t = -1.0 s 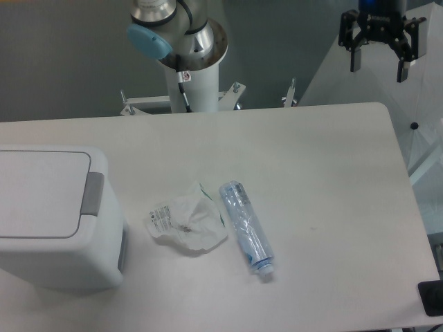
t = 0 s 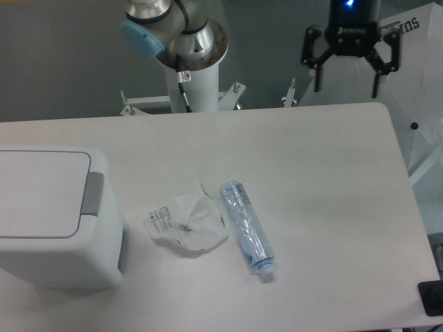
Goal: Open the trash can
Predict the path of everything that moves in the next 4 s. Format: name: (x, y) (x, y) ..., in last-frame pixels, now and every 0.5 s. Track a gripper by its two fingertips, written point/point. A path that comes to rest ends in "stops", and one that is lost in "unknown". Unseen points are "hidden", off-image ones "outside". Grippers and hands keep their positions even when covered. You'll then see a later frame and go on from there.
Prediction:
gripper: (373, 95)/(319, 90) (299, 127)/(245, 122) (236, 176)/(180, 172) (179, 189)/(124, 182) (161, 193)/(108, 185) (157, 200)/(104, 192) (155, 204)/(102, 196) (156, 206)/(103, 198) (156, 207)/(104, 199)

